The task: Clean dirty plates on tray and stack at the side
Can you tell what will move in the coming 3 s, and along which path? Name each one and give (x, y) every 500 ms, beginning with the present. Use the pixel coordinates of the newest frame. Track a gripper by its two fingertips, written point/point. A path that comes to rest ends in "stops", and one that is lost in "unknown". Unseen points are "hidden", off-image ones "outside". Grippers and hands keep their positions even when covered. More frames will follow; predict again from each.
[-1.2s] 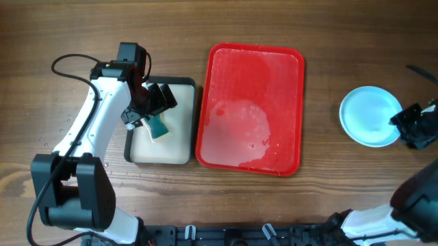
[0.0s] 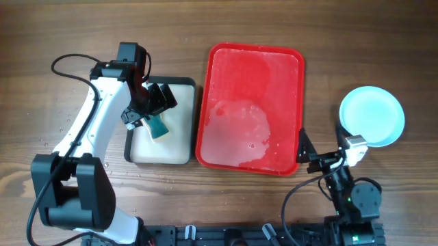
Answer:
robot's left gripper: (145, 122)/(174, 106) (145, 122)/(174, 106) (139, 121)/(169, 106) (115, 86)/(150, 69) (93, 110)/(125, 95) (106, 136)/(134, 125) (115, 133)/(143, 125)

